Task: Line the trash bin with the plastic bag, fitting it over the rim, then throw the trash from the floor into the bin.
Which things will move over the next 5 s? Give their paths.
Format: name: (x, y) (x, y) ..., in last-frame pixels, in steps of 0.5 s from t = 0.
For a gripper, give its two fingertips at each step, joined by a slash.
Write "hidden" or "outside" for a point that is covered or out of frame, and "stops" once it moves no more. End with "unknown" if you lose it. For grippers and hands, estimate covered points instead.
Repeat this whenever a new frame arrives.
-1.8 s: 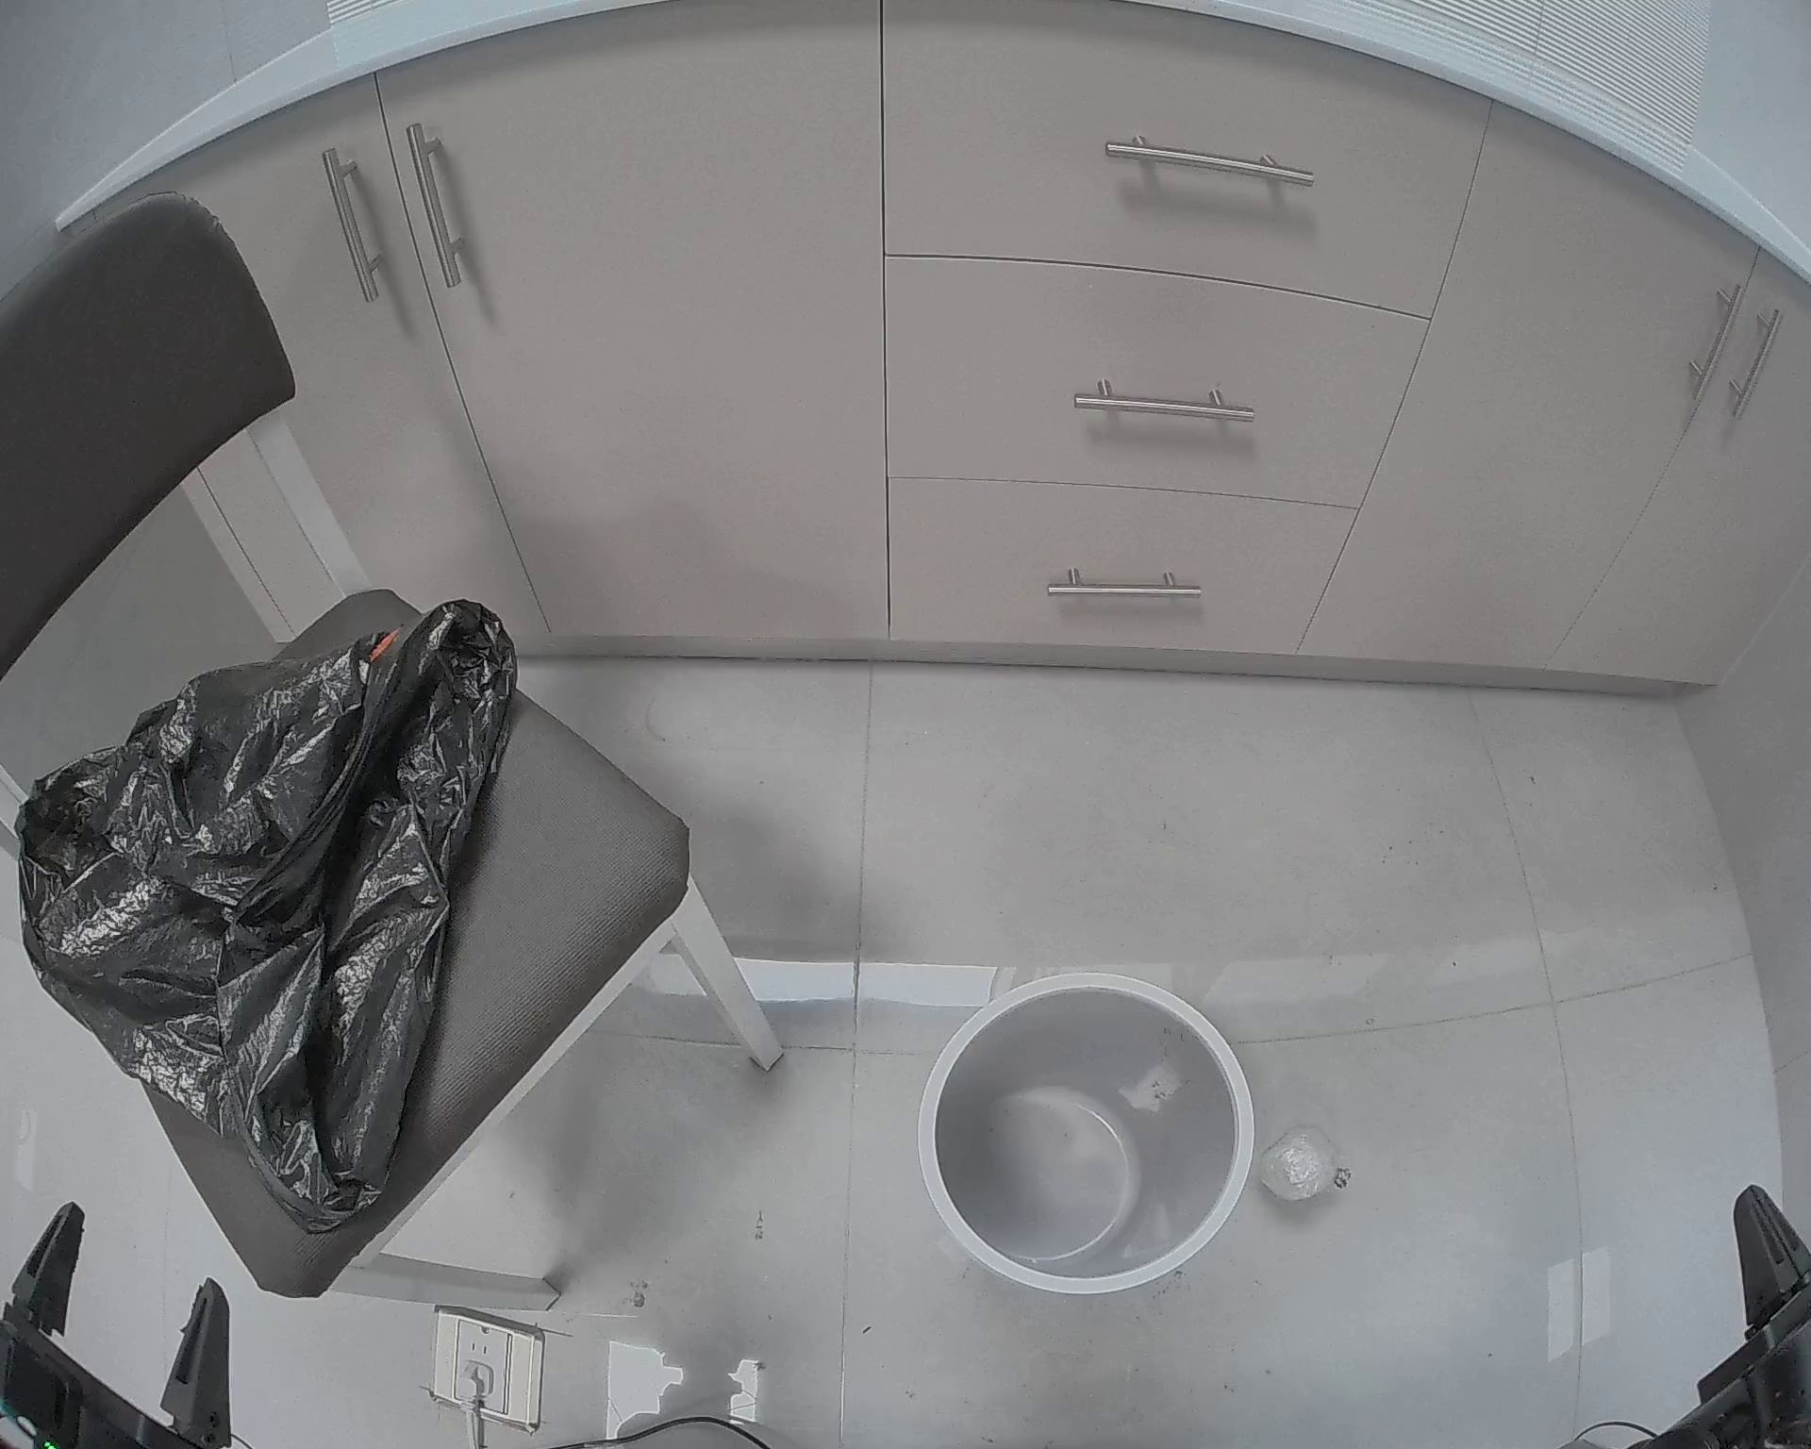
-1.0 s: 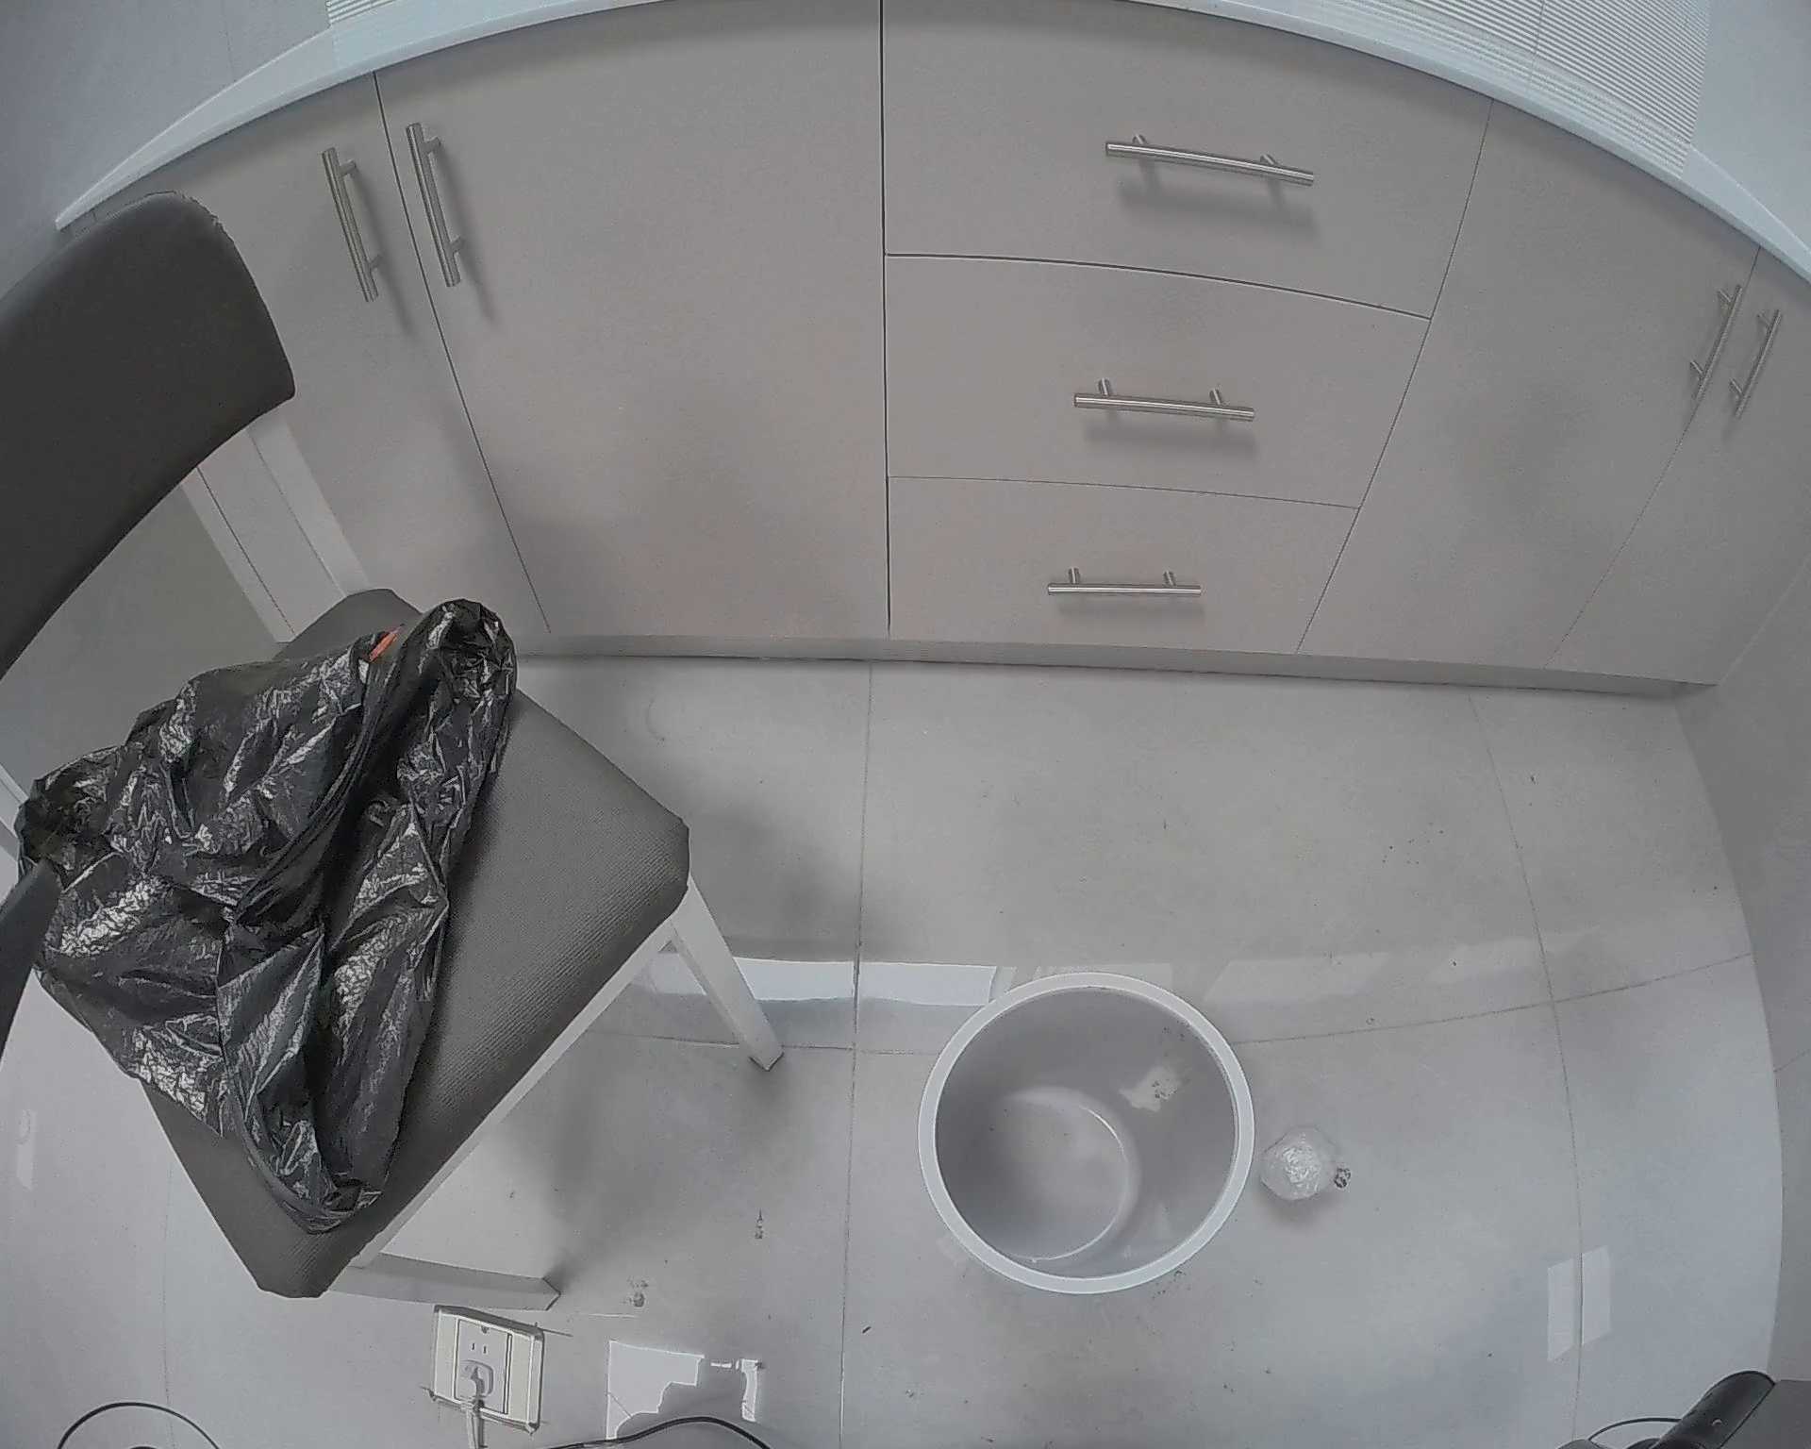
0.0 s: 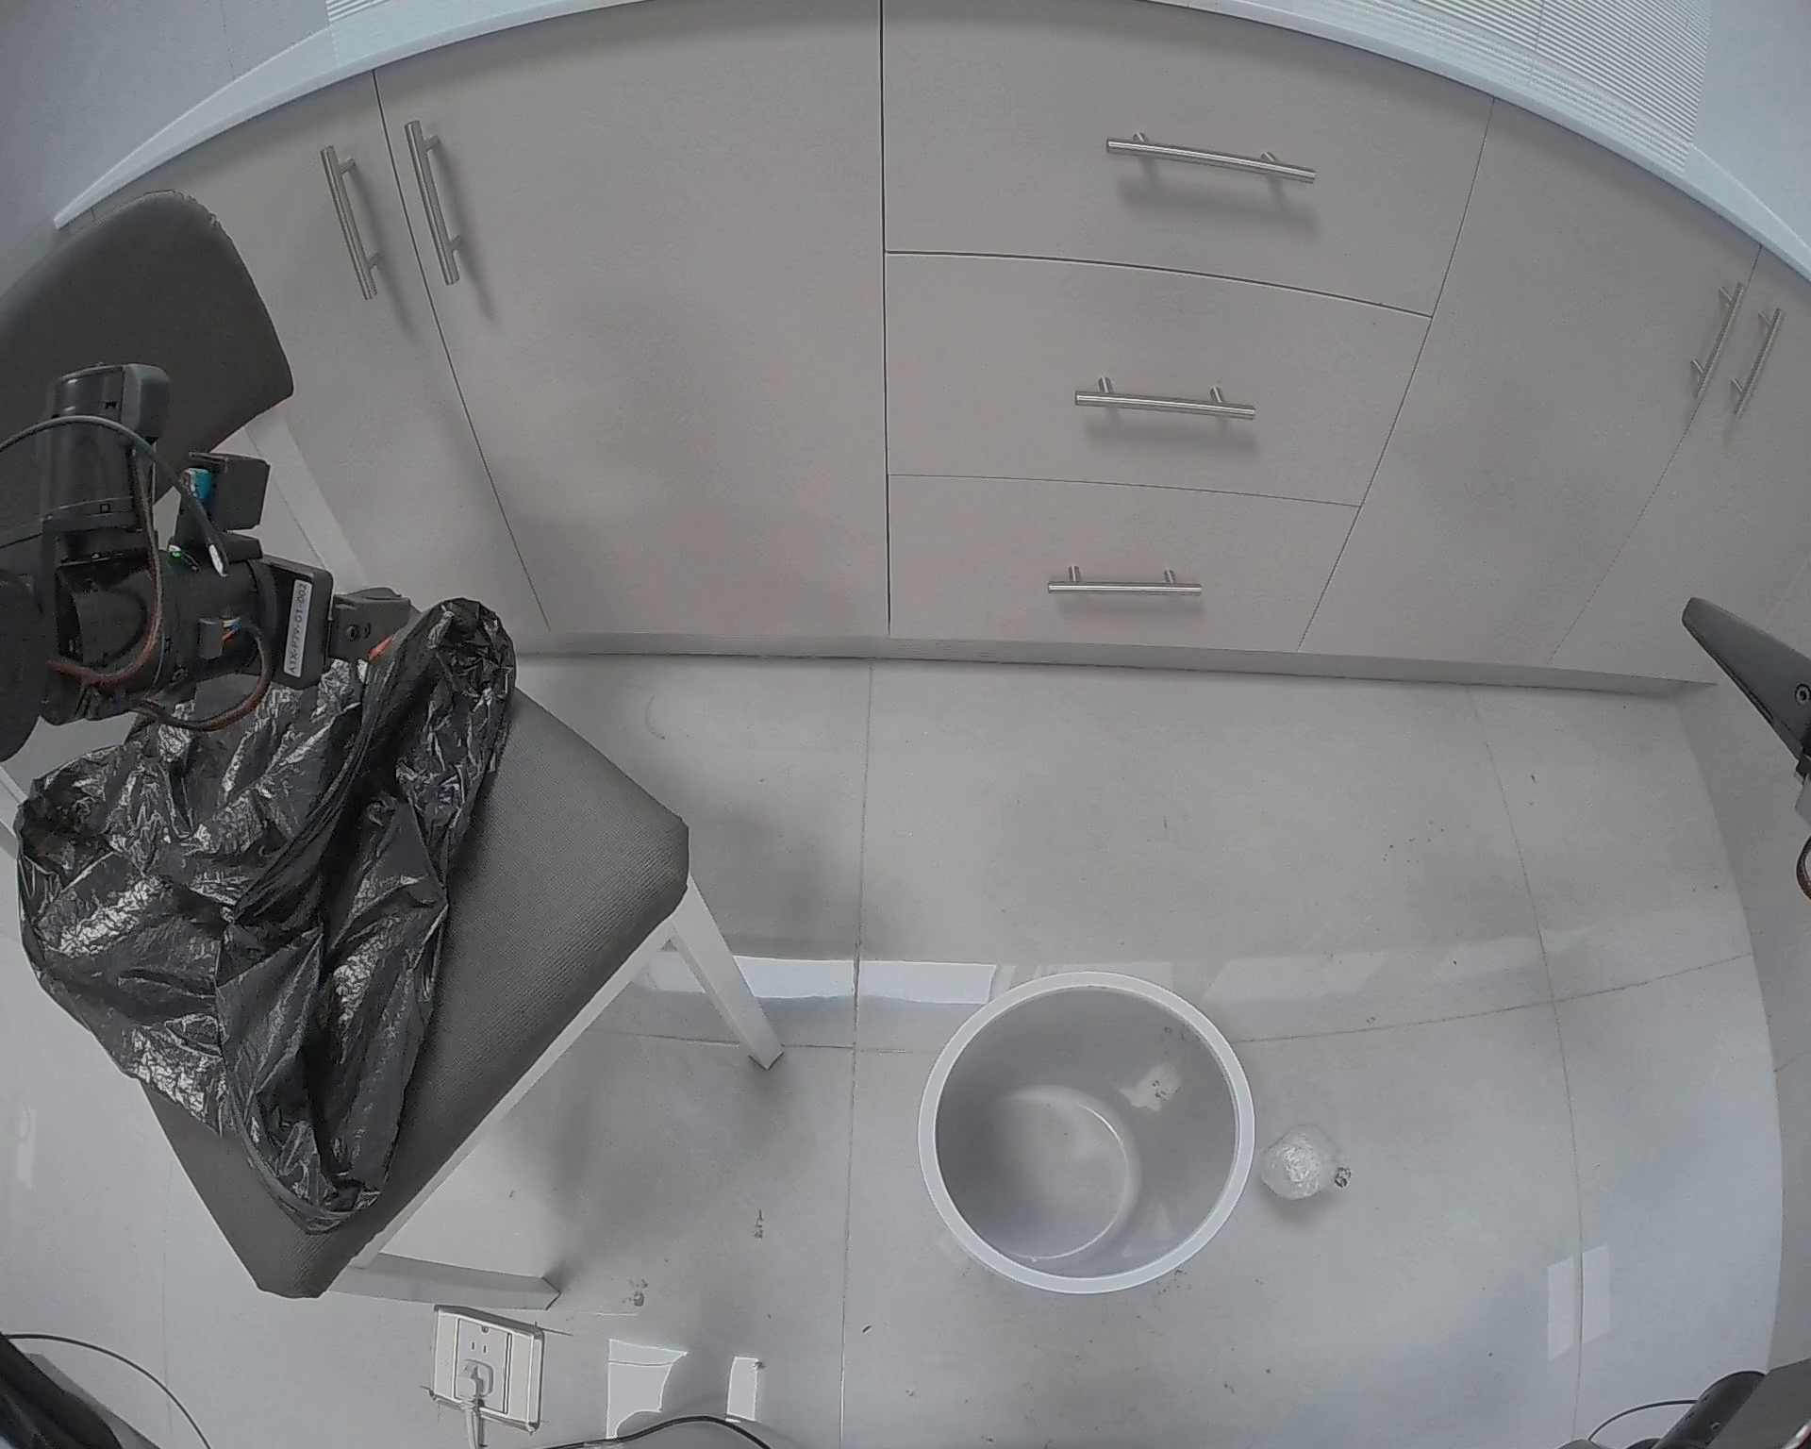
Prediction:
black plastic bag: (272, 889) (272, 889) (272, 889) (270, 887) (270, 881) (341, 806) (554, 677) (831, 541) (988, 527) (1022, 545) (1002, 535)
robot's left gripper: (273, 577)/(400, 613) (311, 619)/(431, 656) (332, 630)/(450, 667) (346, 636)/(460, 670) (392, 654)/(397, 656) (417, 521)/(422, 517) (611, 360)/(619, 355) (799, 46)/(811, 40) (1032, 106)/(1045, 102) (1057, 132)/(1070, 128) (1049, 122)/(1063, 118)
robot's right gripper: (1697, 606)/(1698, 610) (1690, 613)/(1691, 617) (1681, 624)/(1683, 627) (1685, 622)/(1686, 625) (1692, 616)/(1693, 619) (1685, 621)/(1686, 625) (1580, 709)/(1581, 711) (1343, 859)/(1353, 855) (1144, 871)/(1271, 825) (1050, 855)/(1204, 828) (1070, 813)/(1222, 801)

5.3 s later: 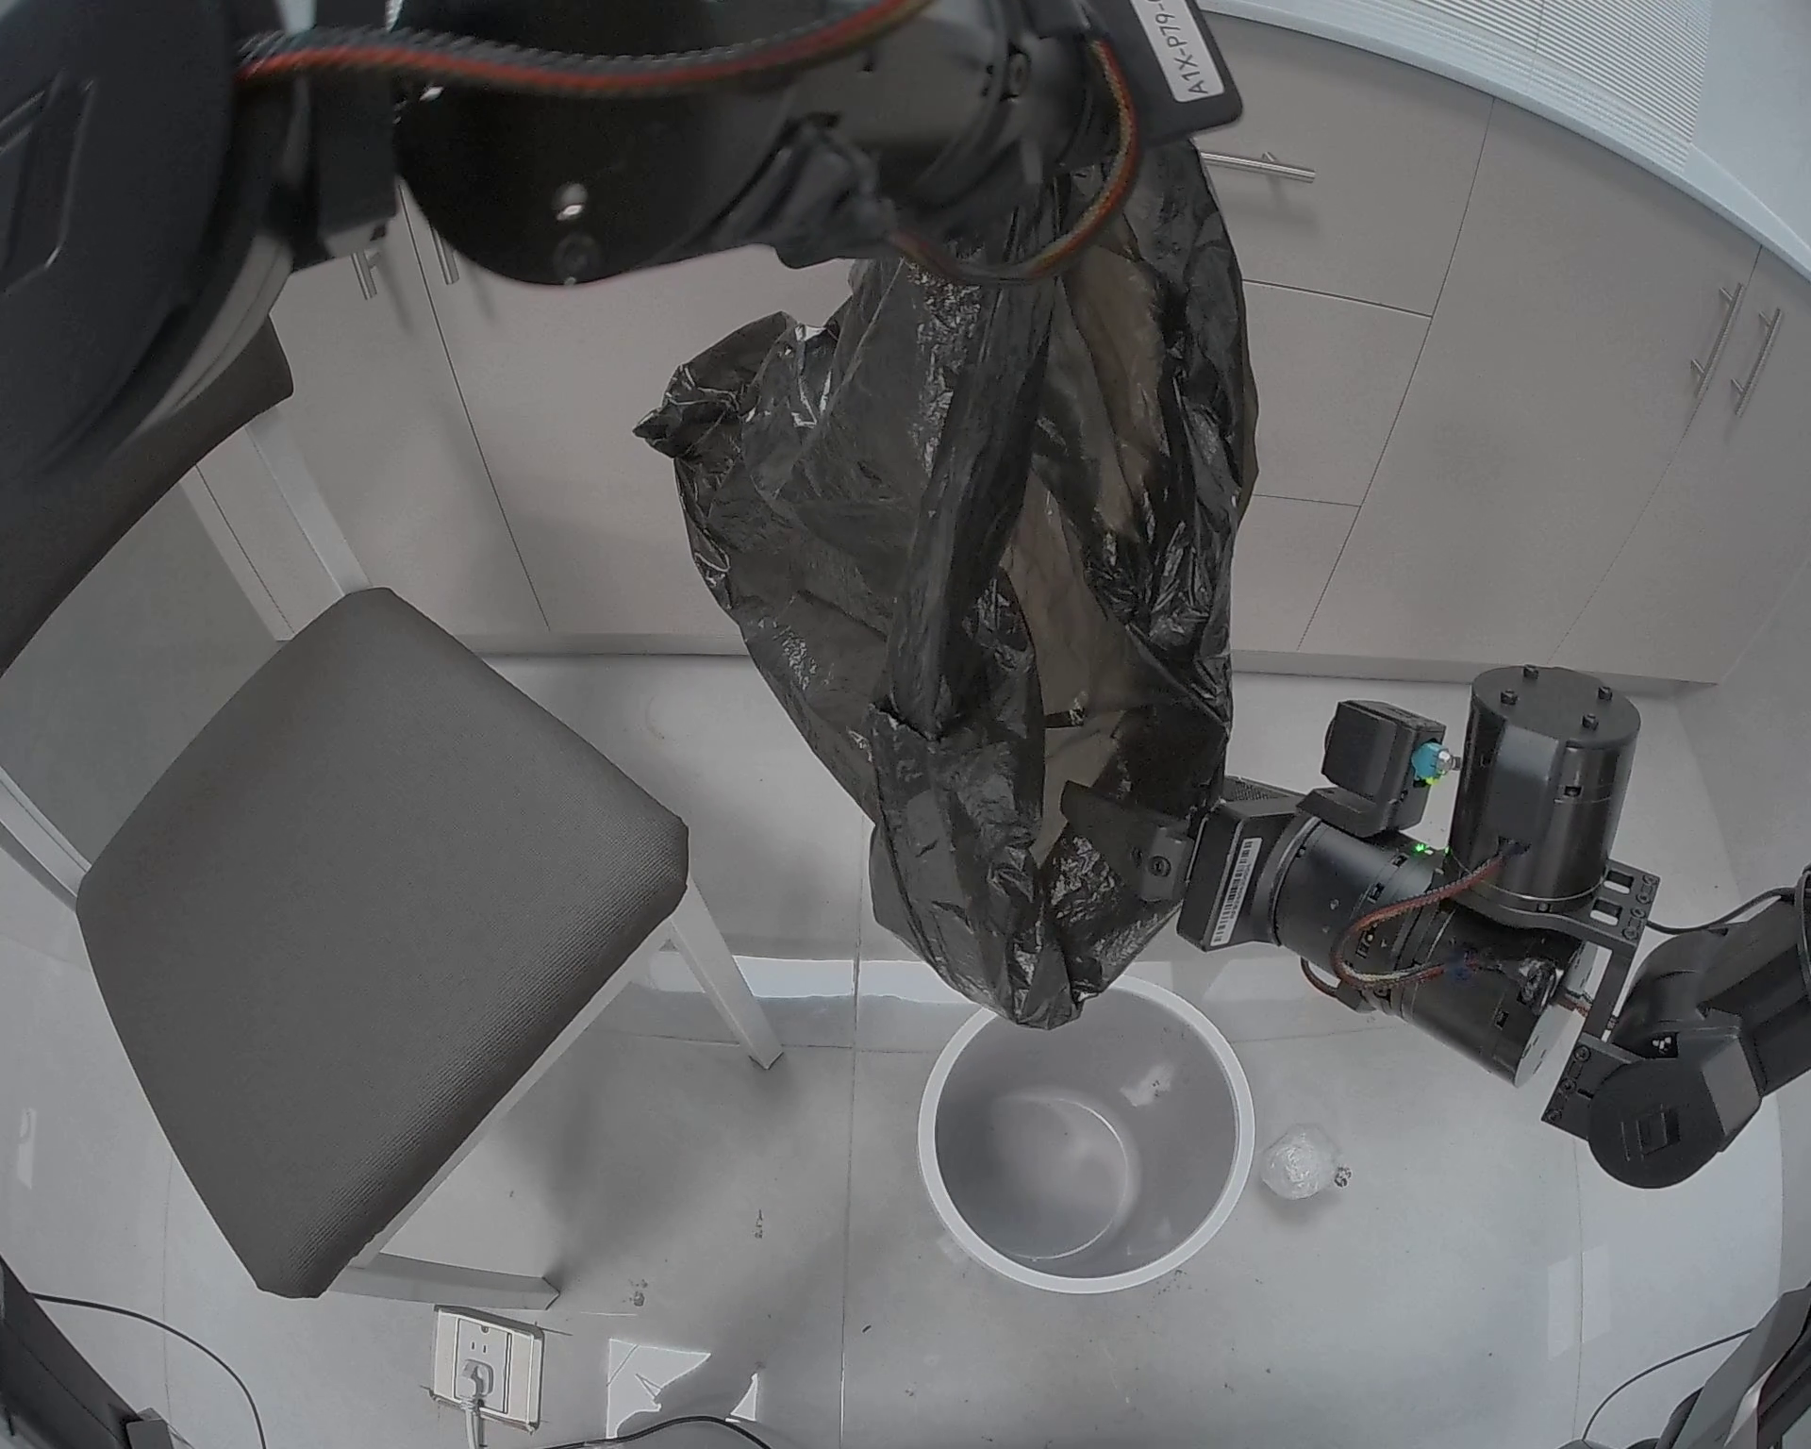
black plastic bag: (979, 532) (966, 504) (979, 507) (1070, 678) (1127, 860) (1164, 985) (1174, 1101) (1211, 1114) (1220, 1119) (1149, 1111) (1113, 1104)
robot's left gripper: (1042, 114)/(1055, 110) (1028, 90)/(1040, 85) (972, 61)/(985, 55) (957, 503)/(970, 500) (985, 790)/(996, 788) (1106, 981)/(1116, 979) (1173, 1070)/(1183, 1068) (1212, 1082)/(1220, 1080) (1201, 1108)/(1209, 1106) (1127, 1075)/(1134, 1072) (1035, 1062)/(1041, 1060)
robot's right gripper: (1080, 787)/(1230, 781) (1050, 790)/(1194, 784) (1124, 789)/(1133, 789) (1163, 815)/(1170, 813) (1224, 858)/(1232, 857) (1212, 1015)/(1220, 1012) (1206, 1158)/(1214, 1154) (1275, 1145)/(1282, 1142) (1313, 1169)/(1320, 1166) (1226, 1161)/(1233, 1159) (1181, 1125)/(1188, 1124)

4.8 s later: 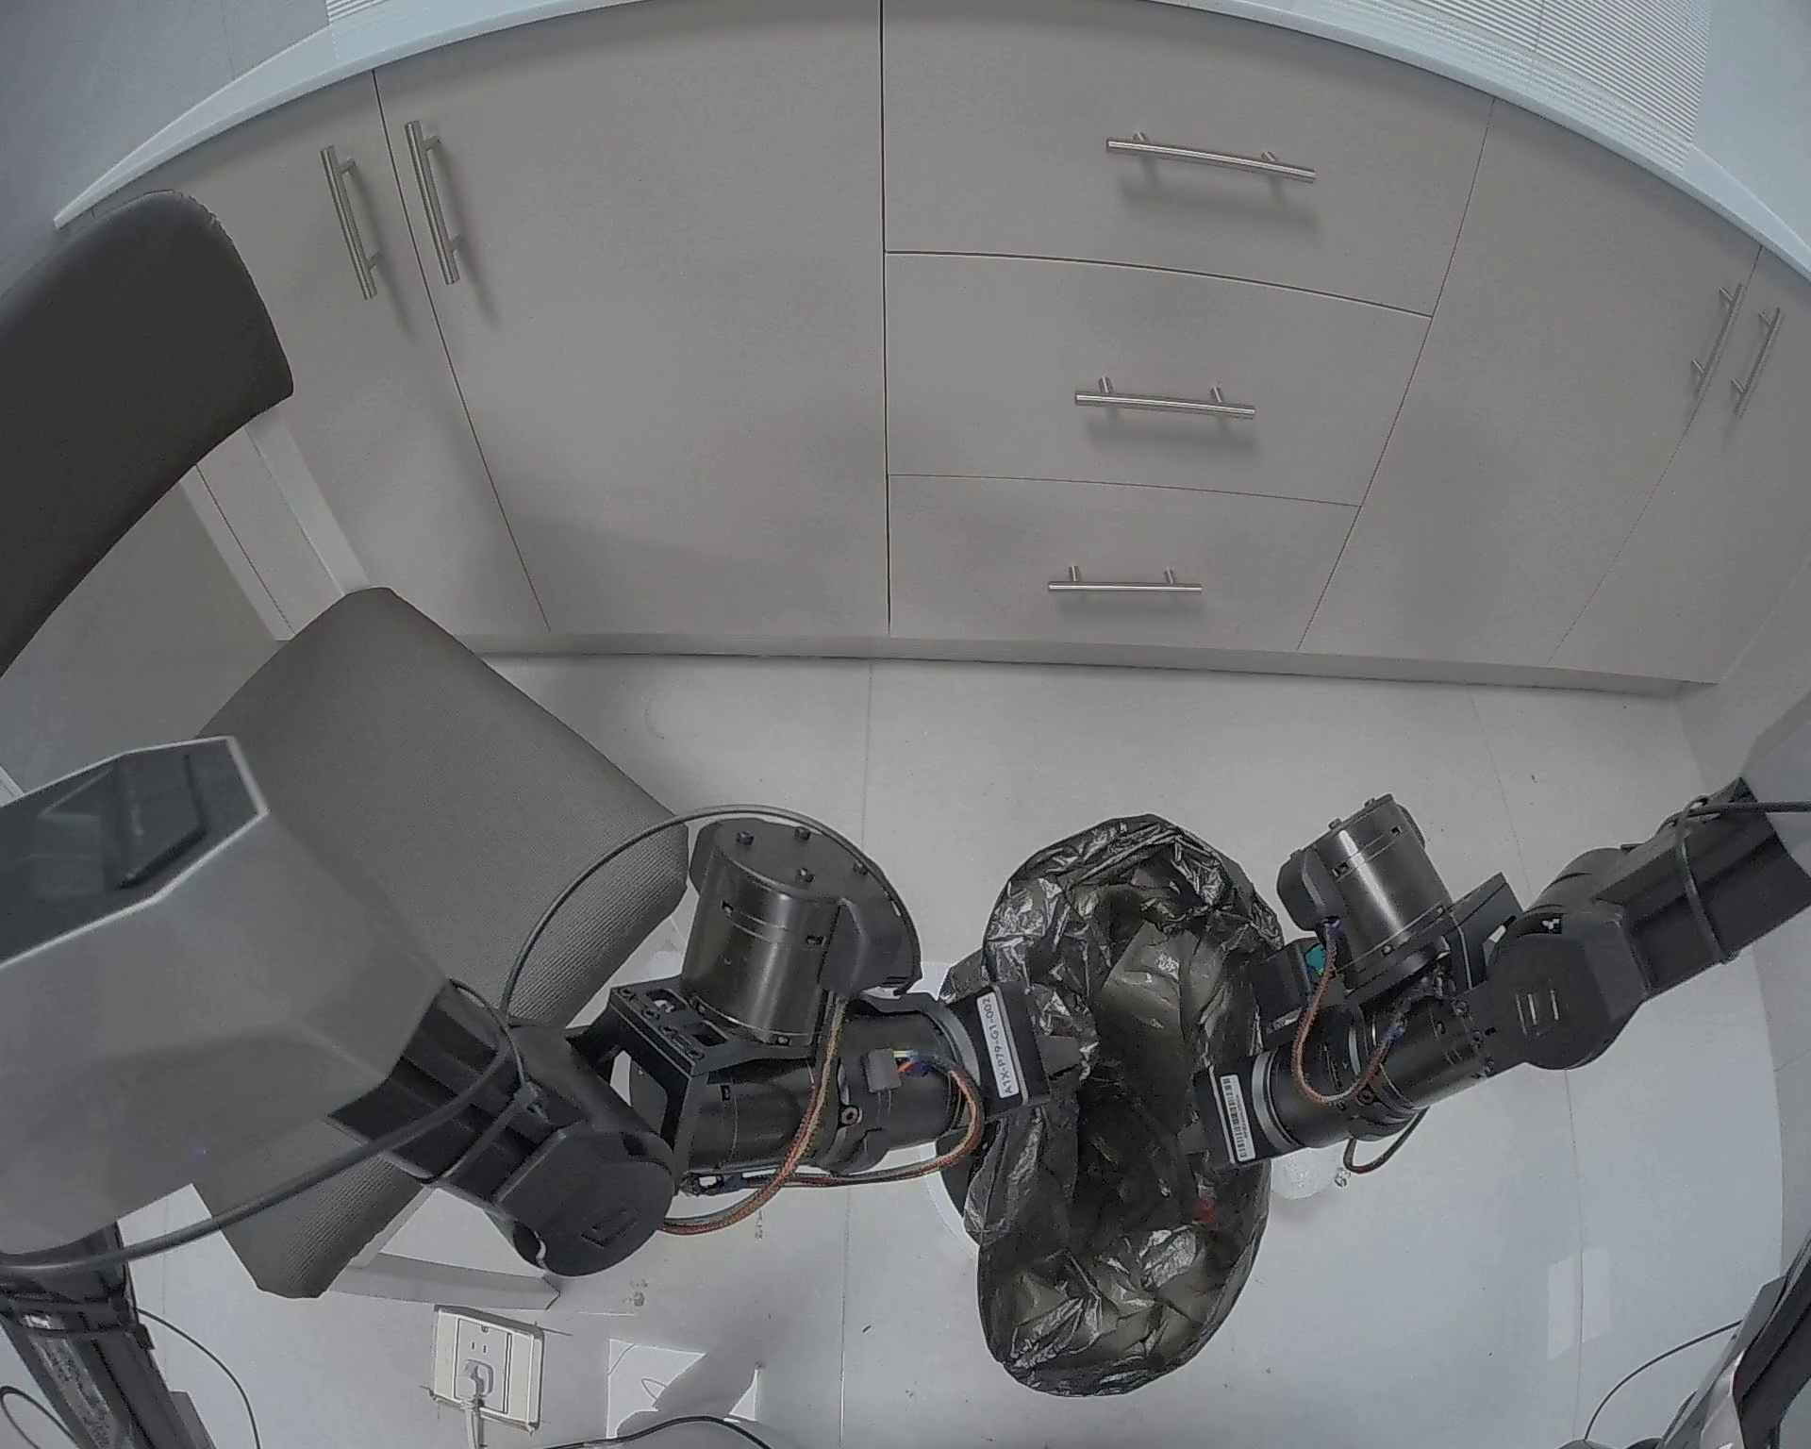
black plastic bag: (1123, 1107) (1099, 1101) (1080, 1108) (1079, 1125) (1087, 1129) (1090, 1127) (1091, 1131) (1095, 1136) (1107, 1142) (1084, 1146) (1076, 1146)
robot's left gripper: (1069, 1054)/(1075, 1052) (1004, 1068)/(1010, 1065) (977, 1068)/(983, 1065) (952, 1094)/(958, 1093) (951, 1095)/(957, 1094) (939, 1093)/(945, 1092) (940, 1105)/(945, 1104) stops
robot's right gripper: (1191, 1139)/(1197, 1137) (1179, 1112)/(1186, 1111) (1175, 1072)/(1181, 1072) (1200, 1133)/(1206, 1132) (1240, 1117)/(1246, 1116) (1240, 1092)/(1246, 1091) (1241, 1091)/(1247, 1090) (1261, 1110)/(1268, 1108) (1286, 1126)/(1292, 1124) (1223, 1144)/(1339, 1108) (1216, 1112)/(1337, 1075)

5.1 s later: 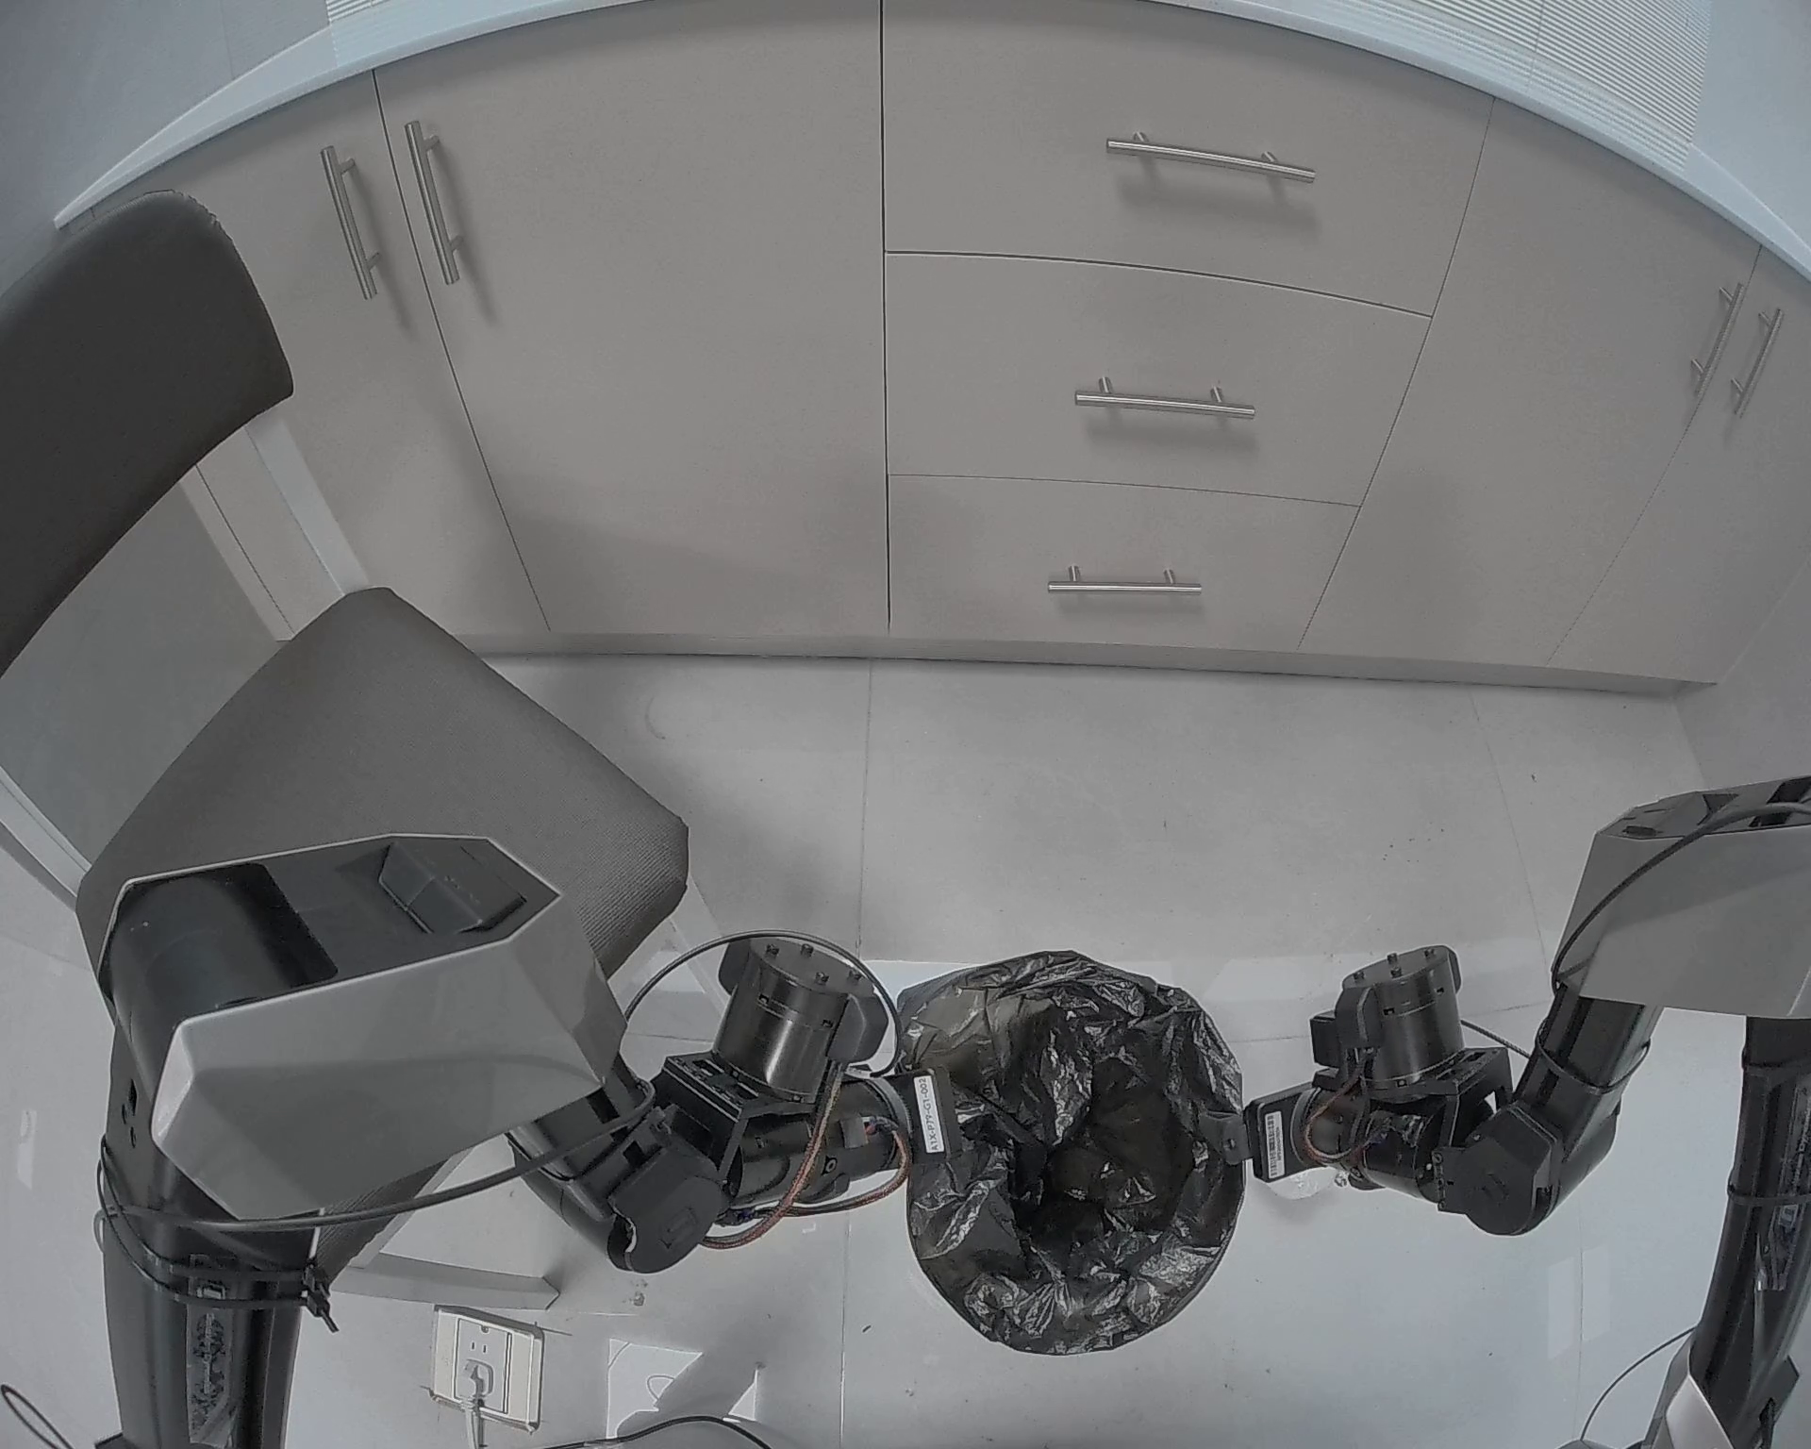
robot's left gripper: (943, 1108)/(949, 1107) (943, 1108)/(949, 1107) (943, 1108)/(949, 1107) (943, 1108)/(949, 1108) (941, 1108)/(946, 1108) (939, 1109)/(944, 1108) (938, 1109)/(944, 1108) (923, 1098)/(929, 1098) (900, 1113)/(906, 1115) (907, 1090)/(936, 1098) (824, 1061)/(962, 1093)
robot's right gripper: (1216, 1113)/(1336, 1075) (1245, 1118)/(1362, 1084) (1273, 1153)/(1389, 1118) (1297, 1140)/(1409, 1111) (1252, 1121)/(1370, 1085) (1156, 1044)/(1280, 1006) (1087, 1003)/(1208, 969) (1104, 991)/(1224, 961) (1102, 982)/(1221, 955) (1110, 978)/(1229, 953) (1113, 964)/(1232, 941)

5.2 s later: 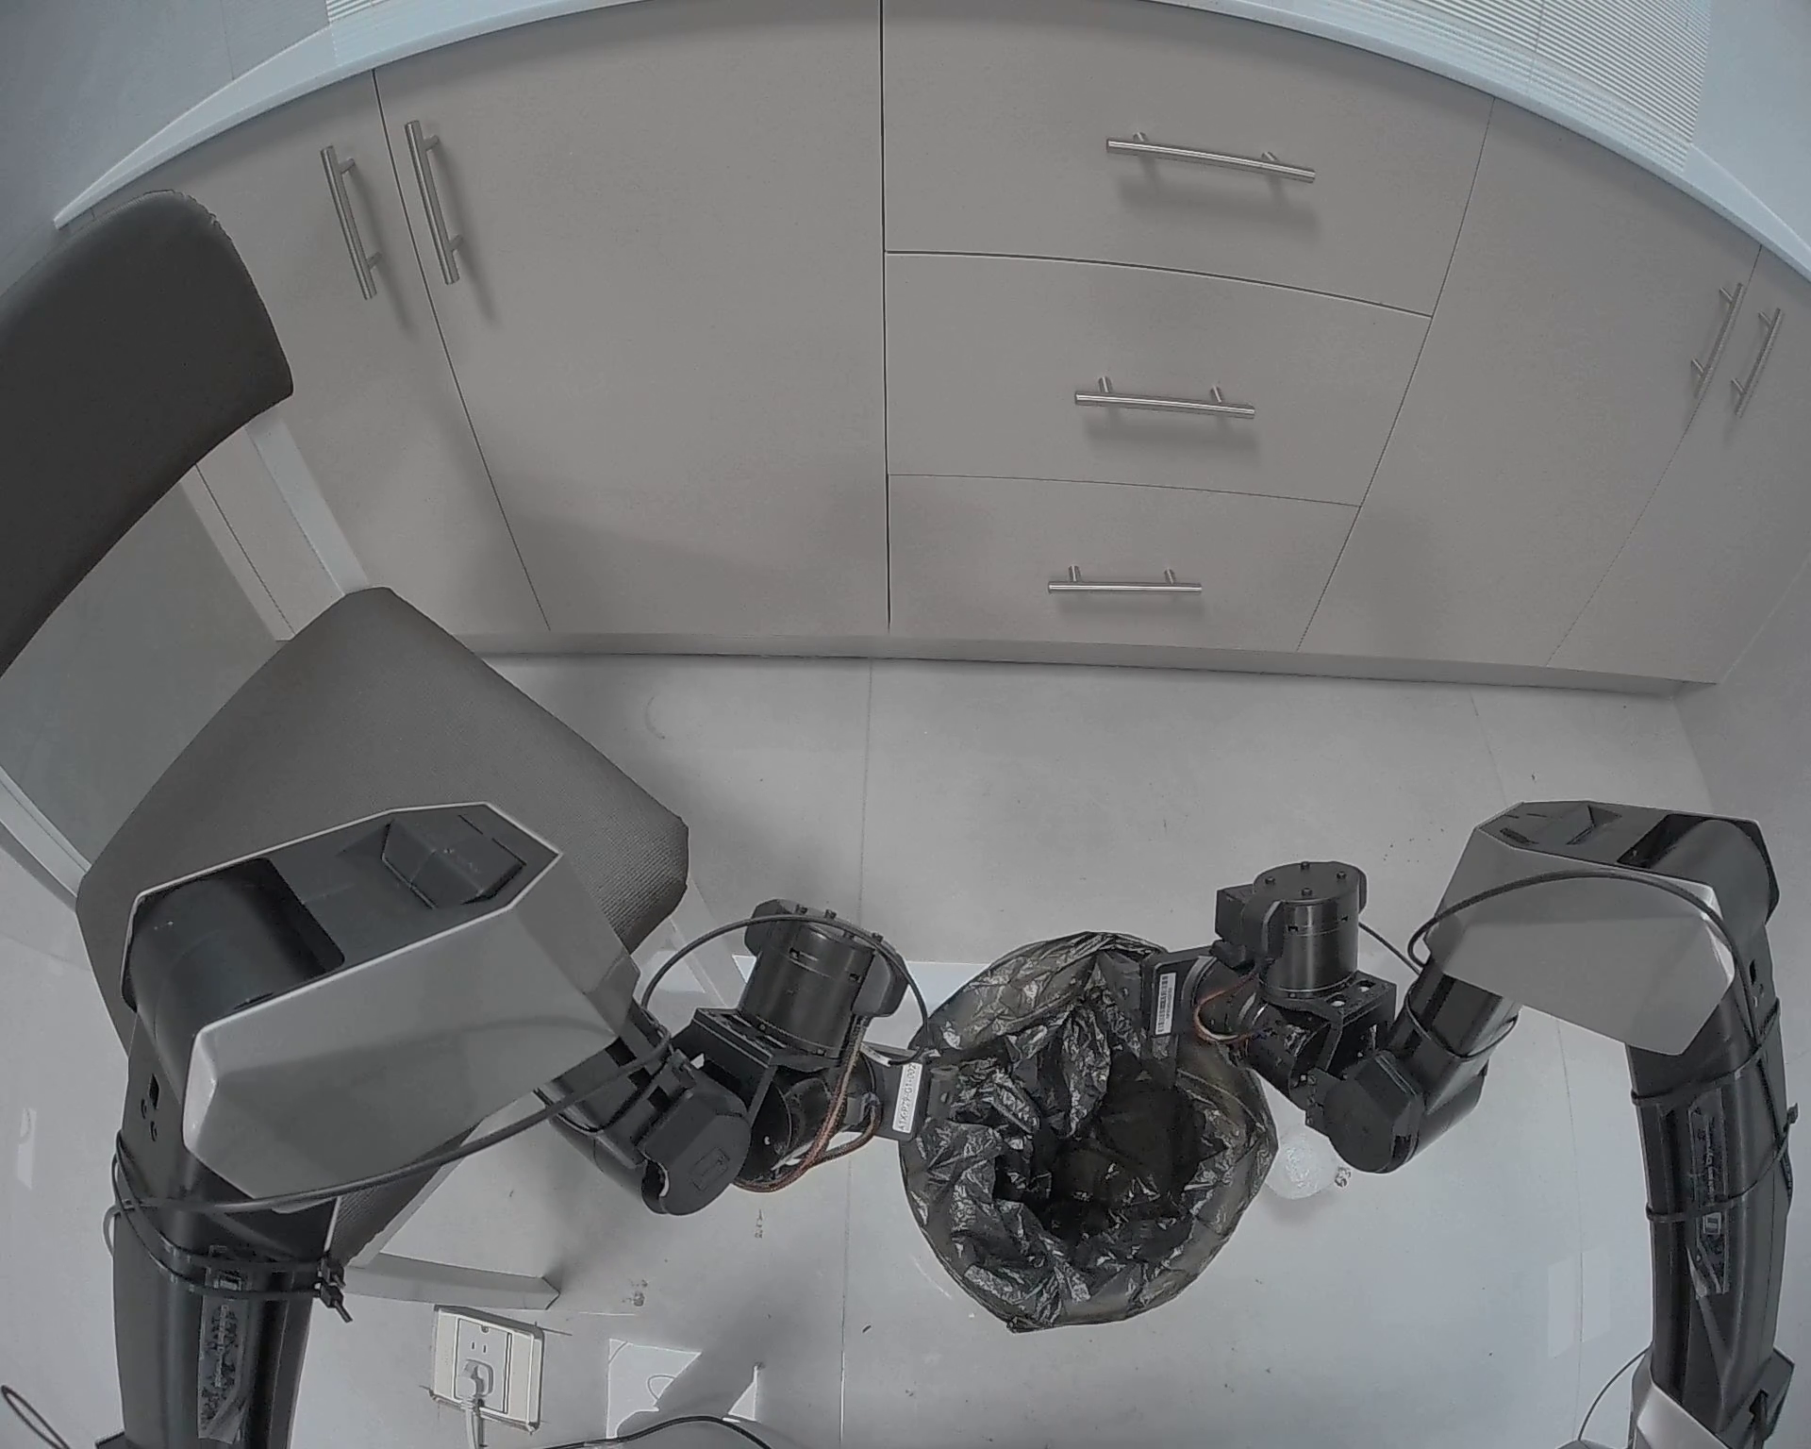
black plastic bag: (1087, 1129) (1084, 1129) (1067, 1155) (1064, 1160) (1064, 1160) (1085, 1149) (1103, 1138) stops
robot's left gripper: (812, 1047)/(949, 1075) (794, 1055)/(928, 1075) (781, 1070)/(911, 1085) (784, 1076)/(914, 1090) (787, 1075)/(916, 1088) (803, 1083)/(934, 1097) (804, 1075)/(934, 1087) (871, 1085)/(1012, 1101) (945, 1053)/(1082, 1097) (965, 1058)/(1089, 1110) (957, 1044)/(1082, 1086)
robot's right gripper: (1112, 947)/(1231, 928) (1122, 956)/(1236, 943) (1133, 979)/(1244, 966) (1144, 990)/(1256, 965) (1172, 1026)/(1281, 978) (1158, 1057)/(1264, 1012) (1175, 1028)/(1283, 993) (1156, 1025)/(1268, 987) (1137, 965)/(1254, 935) (1157, 910)/(1274, 893) (1159, 906)/(1276, 890)

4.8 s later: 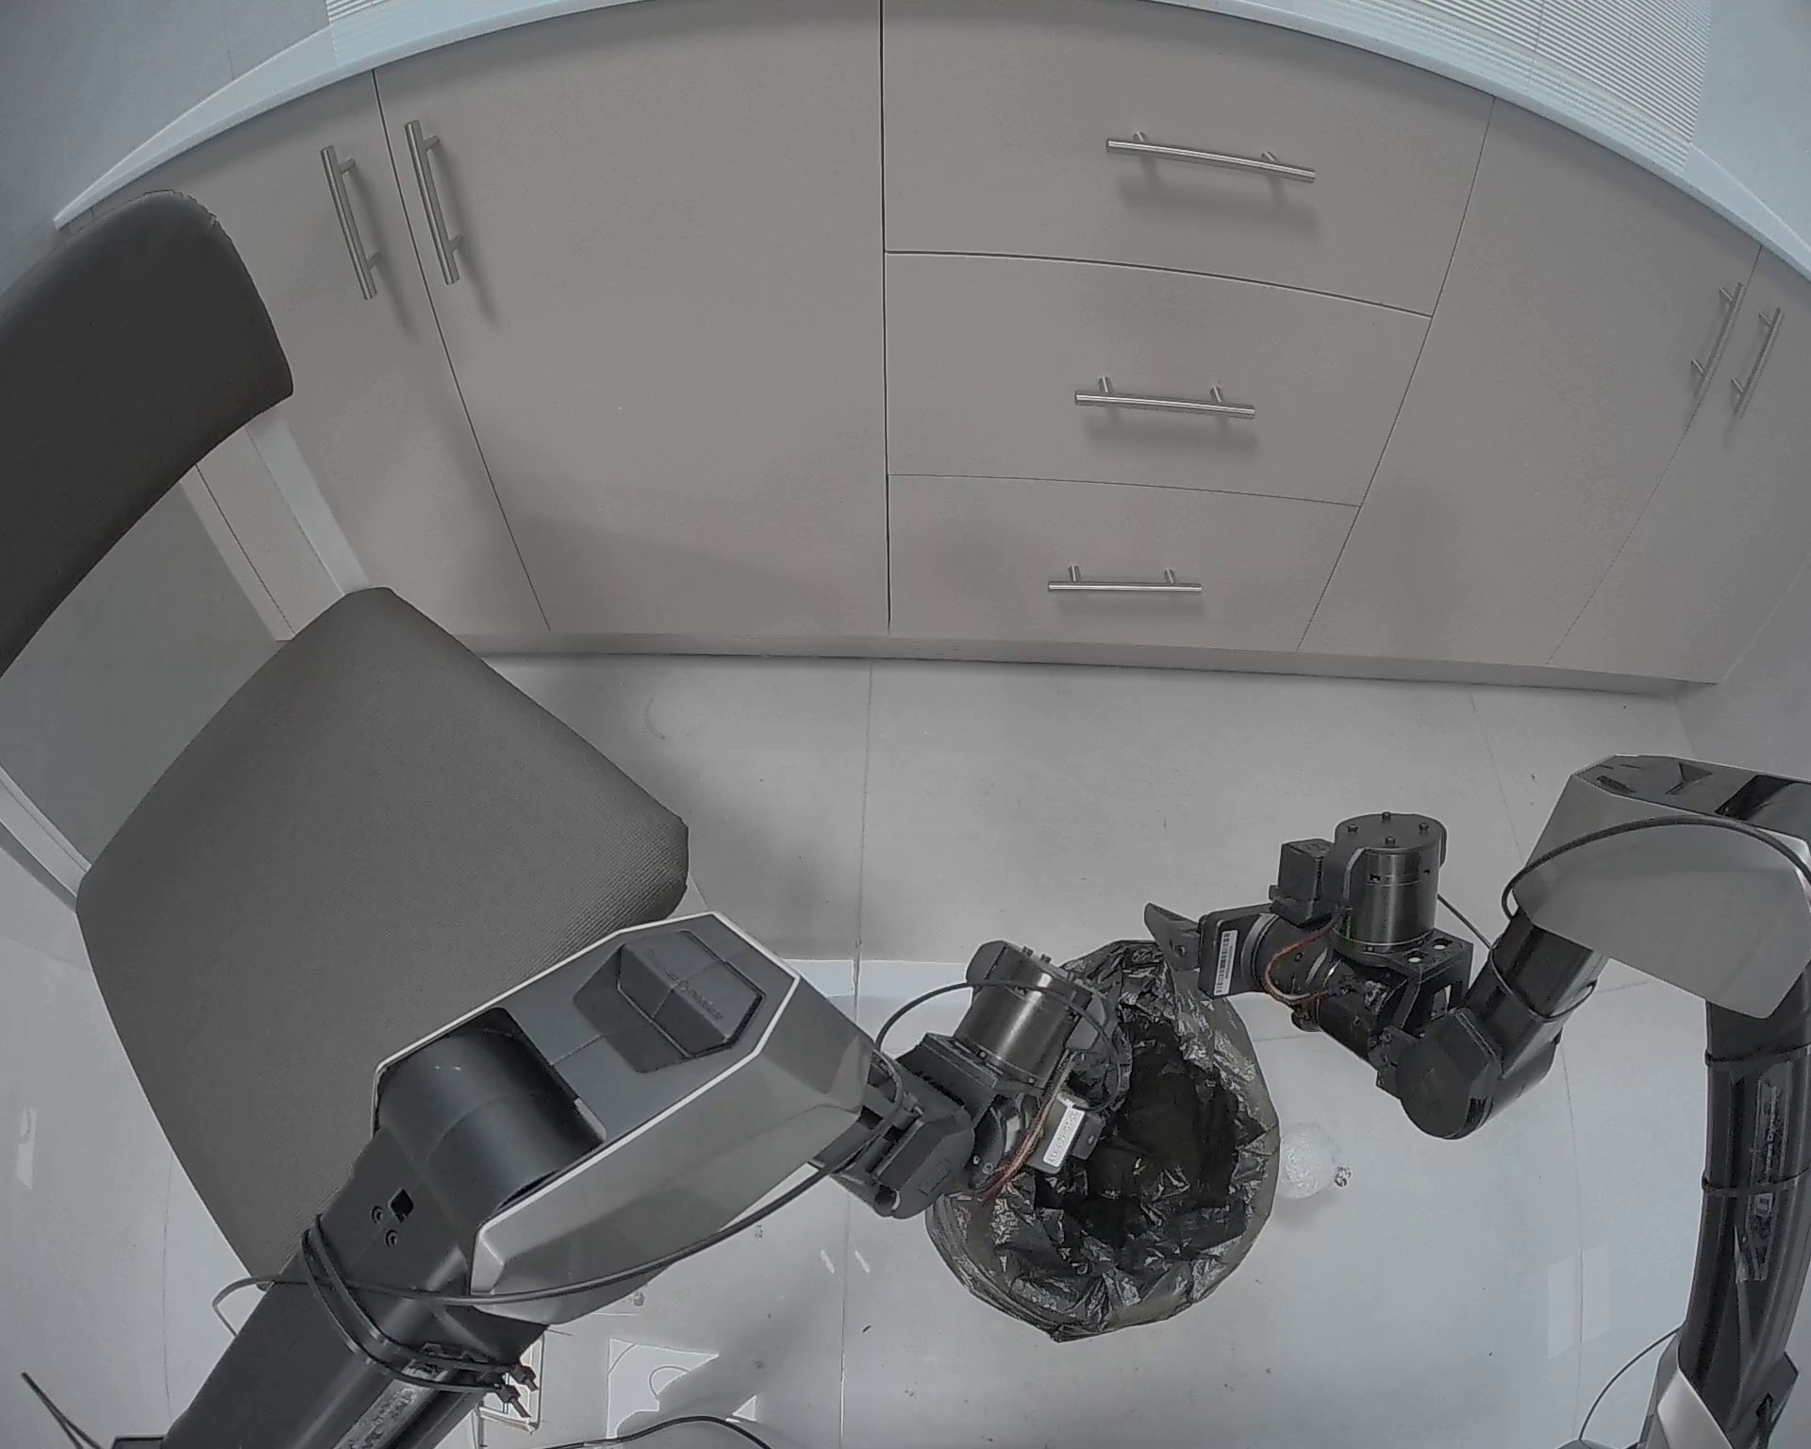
robot's left gripper: (958, 1065)/(1081, 1116) (938, 1004)/(1063, 1038) (924, 1021)/(1048, 1049) (962, 1095)/(1100, 1118) (910, 1095)/(1044, 1121) (890, 1094)/(1022, 1119) (1073, 1184)/(1235, 1202) (1014, 972)/(1237, 1007) (221, 639)/(412, 634) outside outside/(62, 1144)
robot's right gripper: (1158, 907)/(1275, 890) (1159, 906)/(1276, 889) (1160, 907)/(1276, 890) (1160, 909)/(1276, 892) (1161, 907)/(1278, 890) (1163, 905)/(1279, 888) (1173, 900)/(1288, 886) (1219, 864)/(1330, 858) (1227, 855)/(1337, 851) (1233, 843)/(1343, 840) (1231, 840)/(1342, 836)

